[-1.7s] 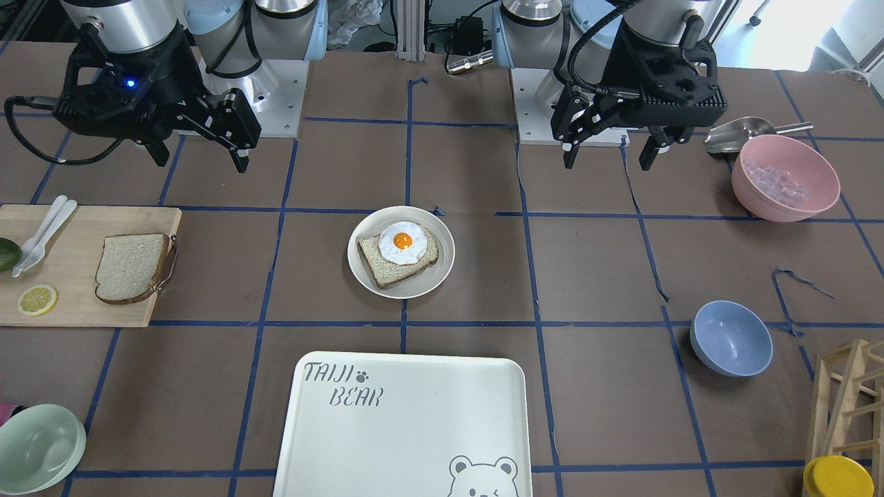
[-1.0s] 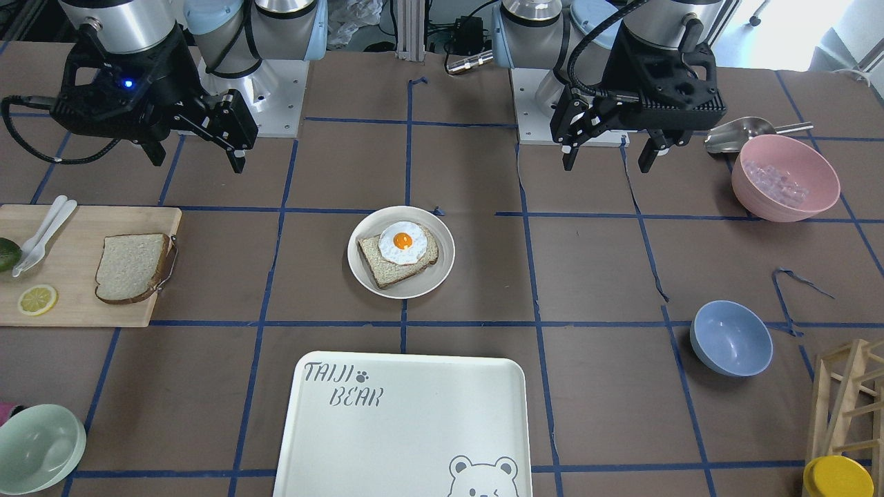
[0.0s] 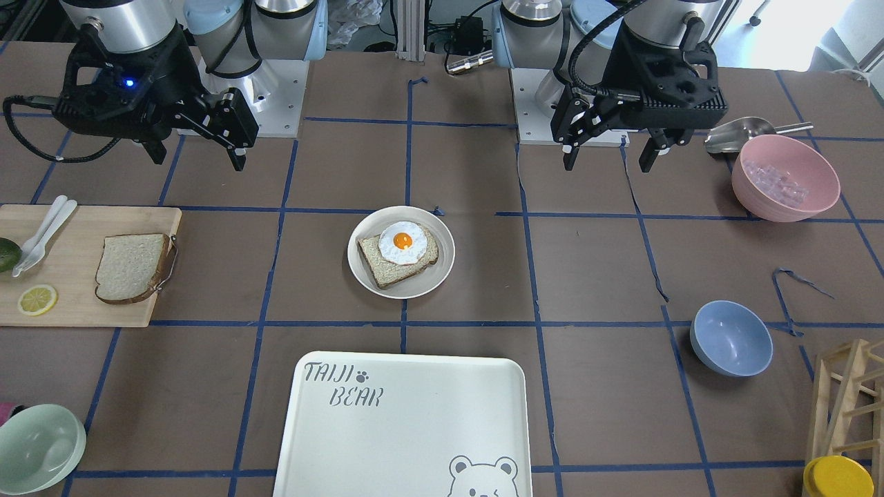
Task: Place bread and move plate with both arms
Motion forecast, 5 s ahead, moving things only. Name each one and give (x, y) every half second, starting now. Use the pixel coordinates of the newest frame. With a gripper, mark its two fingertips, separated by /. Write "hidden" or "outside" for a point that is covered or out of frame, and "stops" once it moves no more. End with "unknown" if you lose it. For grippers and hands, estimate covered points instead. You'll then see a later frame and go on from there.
robot's right gripper: (239, 166)/(166, 160) (239, 166)/(166, 160) (239, 166)/(166, 160) (240, 162)/(168, 156) (241, 162)/(170, 156) (242, 158)/(171, 152) (245, 164)/(176, 158) (250, 177)/(184, 171) (217, 217)/(156, 208) (190, 253)/(137, 242) (174, 271)/(136, 262)

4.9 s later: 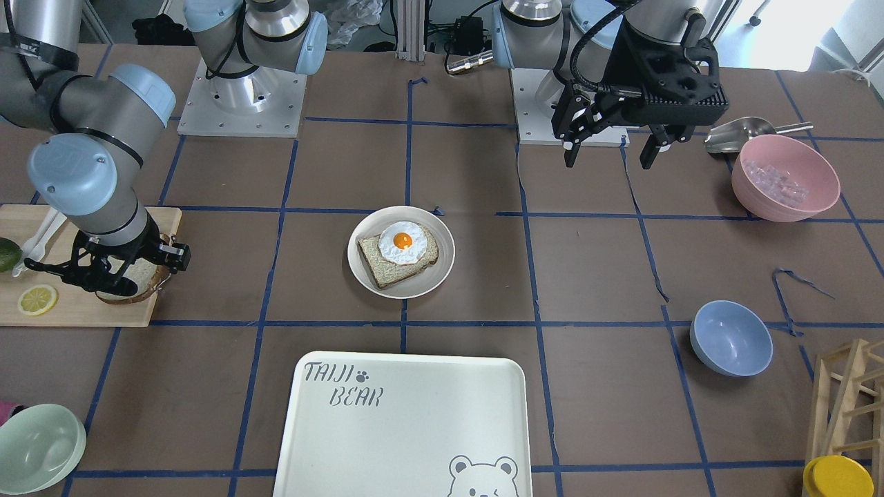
plain bread slice: (133, 268) (133, 268) (133, 268) (133, 268) (128, 266) (128, 261) (144, 249) (222, 243) (351, 241) (382, 245) (395, 250)
robot's right gripper: (177, 269)/(135, 259) (171, 277)/(140, 270) (166, 277)/(141, 270) (164, 276)/(144, 271) (152, 274)/(150, 274) (137, 264)/(135, 264) (140, 247)/(138, 247) (245, 239)/(244, 239) (362, 238)/(360, 237) (400, 244)/(399, 243) (411, 240)/(410, 239)

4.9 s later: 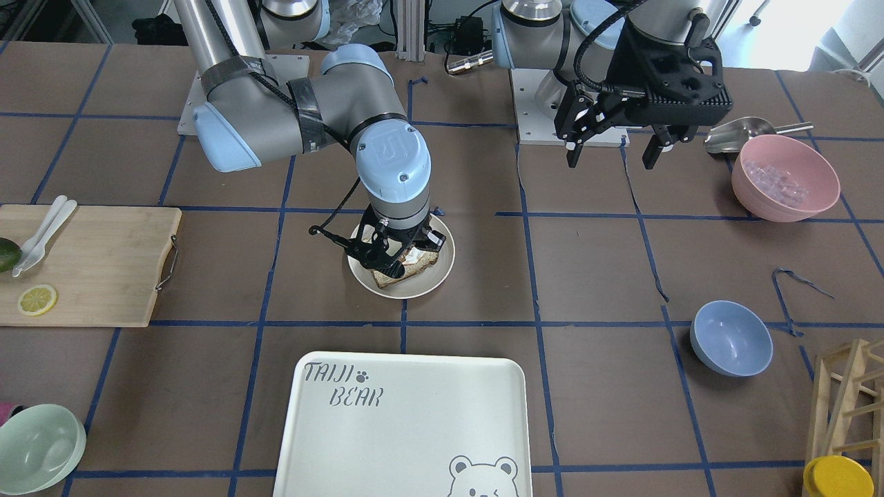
robot's left gripper: (645, 162)/(576, 162) (645, 162)/(576, 162) (645, 162)/(576, 162) (645, 163)/(576, 163) (647, 176)/(578, 176) (611, 215)/(549, 216) (545, 234)/(493, 238) (507, 236)/(462, 237) (490, 241)/(447, 241) (475, 247)/(437, 246) (458, 248)/(444, 248)
robot's right gripper: (410, 241)/(408, 240) (413, 240)/(411, 240) (424, 245)/(398, 233) (422, 247)/(371, 232) (362, 237)/(304, 229) (302, 215)/(238, 208) (280, 199)/(210, 197) (293, 189)/(223, 196) (249, 181)/(178, 182) (239, 170)/(166, 170) (238, 169)/(165, 169)

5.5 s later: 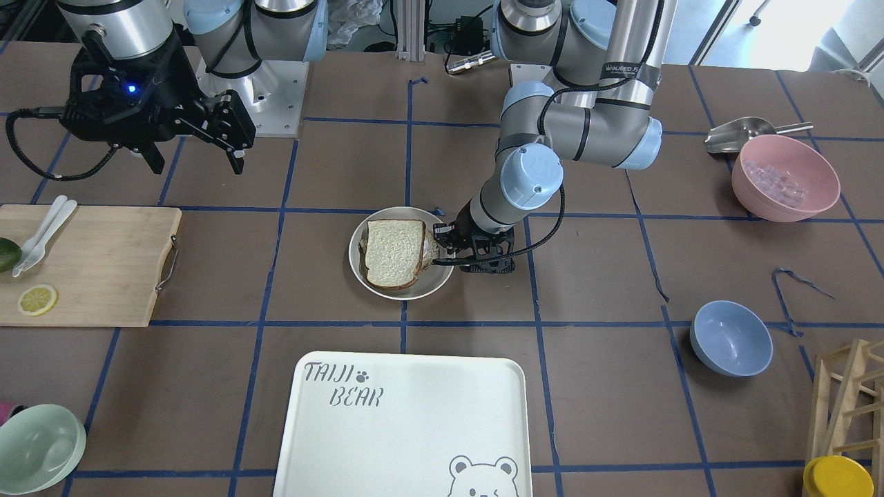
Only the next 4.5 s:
plain bread slice: (394, 254) (399, 259) (402, 310) (405, 369) (407, 411) (404, 427) (402, 442) stops
round white plate: (402, 253) (408, 258) (412, 307) (416, 363) (417, 404) (414, 418) (411, 431) stops
toast with fried egg: (401, 255) (407, 260) (410, 310) (413, 366) (414, 407) (411, 420) (409, 434) stops
robot's left gripper: (454, 249)/(449, 249) (460, 251)/(458, 251) (464, 268)/(463, 267) (474, 331)/(473, 331) (482, 399)/(480, 399) (477, 412)/(475, 412) (477, 413)/(474, 413) (507, 365)/(463, 369) (533, 262)/(473, 262) (562, 189)/(497, 180)

